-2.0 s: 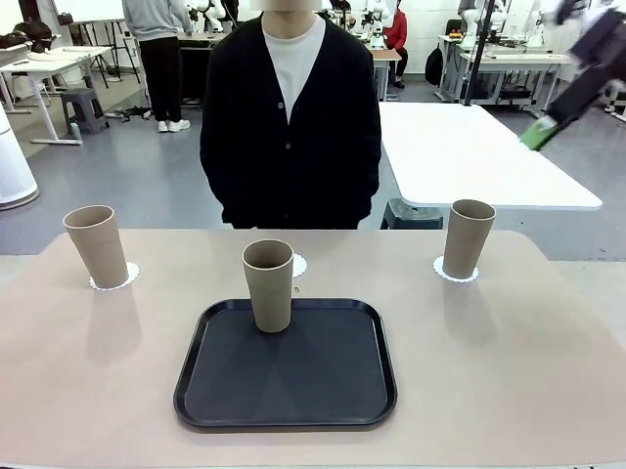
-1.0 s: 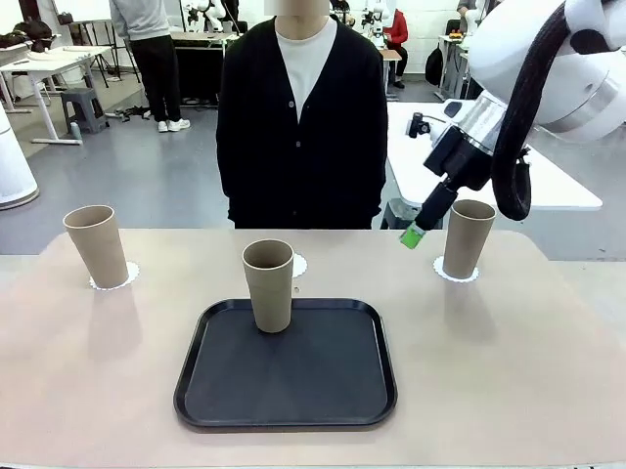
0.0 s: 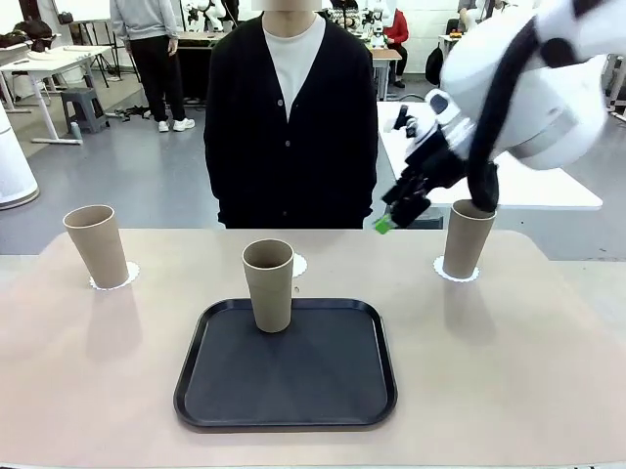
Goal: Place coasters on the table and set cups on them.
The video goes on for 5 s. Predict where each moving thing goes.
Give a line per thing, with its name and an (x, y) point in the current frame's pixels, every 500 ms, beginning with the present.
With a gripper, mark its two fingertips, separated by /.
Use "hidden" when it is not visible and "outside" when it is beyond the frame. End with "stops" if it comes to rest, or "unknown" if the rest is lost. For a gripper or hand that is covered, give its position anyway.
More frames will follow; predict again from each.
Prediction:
robot's right gripper: (387, 205)/(379, 231) (327, 209)/(323, 240) (333, 234)/(335, 264) (336, 253)/(336, 285) (338, 254)/(338, 286) (337, 253)/(337, 285) (325, 264)/(325, 294) (301, 273)/(303, 307) (298, 277)/(299, 310) (297, 280)/(296, 312) (292, 280)/(291, 311)

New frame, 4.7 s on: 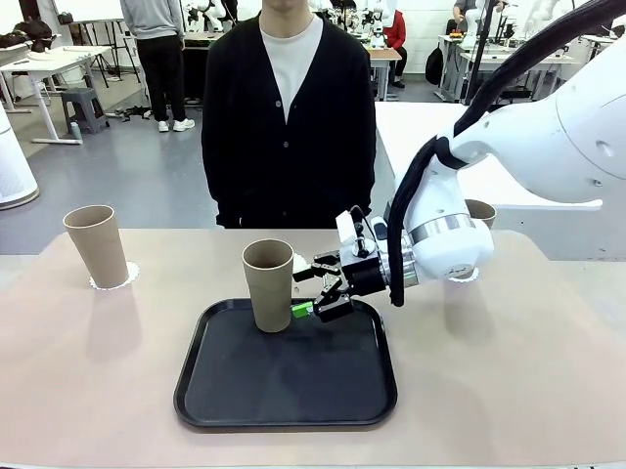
brown cup: (269, 284) (269, 284) (268, 283) (266, 281) (260, 280) (257, 281) (255, 283) (252, 280) (257, 226) (262, 211) (265, 213)
robot's right gripper: (295, 281)/(294, 312) (291, 280)/(290, 310) (282, 279)/(281, 309) (277, 278)/(275, 308) (267, 278)/(265, 307) (260, 282)/(258, 311) (246, 286)/(245, 307) (245, 280)/(244, 306) (253, 223)/(251, 251) (256, 212)/(257, 240) (257, 217)/(258, 245)

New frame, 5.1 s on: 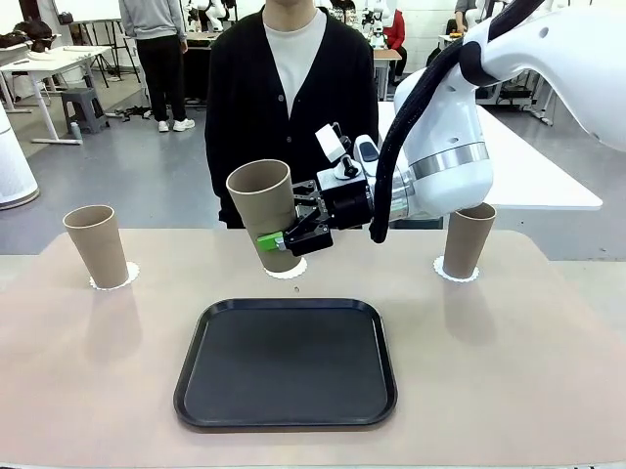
brown cup: (265, 214) (271, 206) (277, 198) (284, 191) (282, 198) (280, 206) (278, 214) (279, 218) (281, 223) (282, 227) (282, 230)
robot's right gripper: (257, 217)/(258, 245) (272, 204)/(273, 228) (281, 193)/(283, 212) (273, 193)/(275, 211) (274, 193)/(276, 211) (274, 197)/(276, 214) (267, 216)/(272, 235) (267, 228)/(275, 246) (268, 228)/(276, 245) (270, 230)/(278, 247) (270, 235)/(278, 252)

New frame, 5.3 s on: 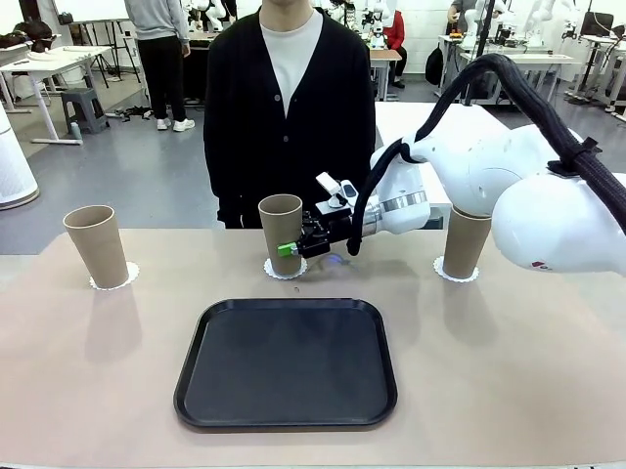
robot's right gripper: (270, 235)/(278, 252) (271, 237)/(279, 254) (272, 236)/(282, 254) (273, 237)/(283, 256) (276, 243)/(288, 261) (282, 243)/(294, 260) (292, 236)/(302, 253) (303, 233)/(313, 248) (336, 215)/(338, 231) (387, 200)/(368, 216) (432, 203)/(395, 218)

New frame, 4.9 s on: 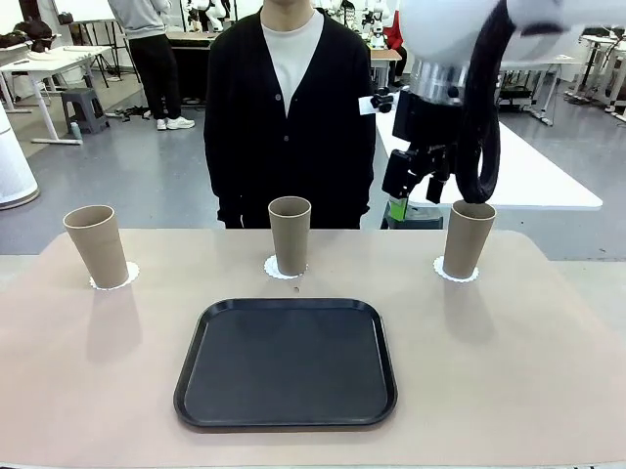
robot's right gripper: (431, 202)/(396, 217) (437, 208)/(401, 221) (434, 207)/(398, 221) (434, 207)/(398, 221) (485, 244)/(445, 228) (573, 258)/(552, 223) outside outside outside stops

